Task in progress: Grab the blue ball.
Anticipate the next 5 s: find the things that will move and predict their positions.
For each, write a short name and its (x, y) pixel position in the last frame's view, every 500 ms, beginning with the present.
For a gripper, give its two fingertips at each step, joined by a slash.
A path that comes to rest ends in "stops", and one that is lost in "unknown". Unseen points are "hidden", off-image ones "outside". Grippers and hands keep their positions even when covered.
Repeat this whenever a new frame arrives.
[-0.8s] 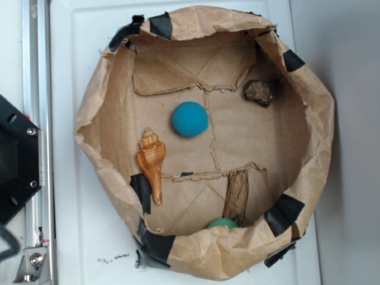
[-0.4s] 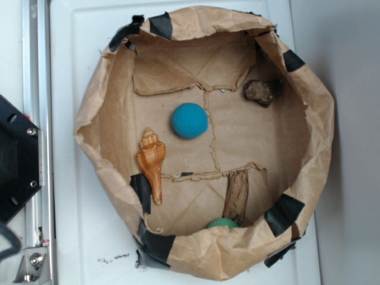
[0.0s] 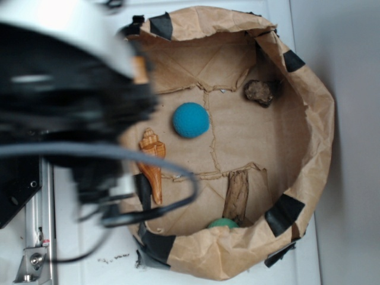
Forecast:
black robot gripper: (126, 181)/(139, 72) (197, 162)/(208, 66) (241, 146)/(249, 59) (224, 147)/(234, 65) (193, 155)/(202, 74) (181, 155)/(189, 76) (182, 150)/(190, 77) (180, 149)/(188, 80) (189, 149)/(199, 82) (196, 148)/(206, 83) (198, 146)/(208, 85)

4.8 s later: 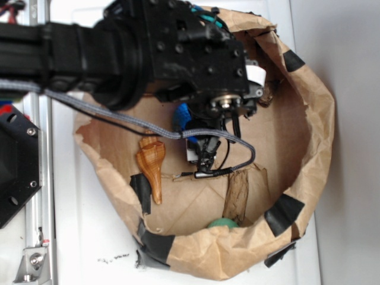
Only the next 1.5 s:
green ball: (223, 236) (220, 233) (218, 231) (215, 228)

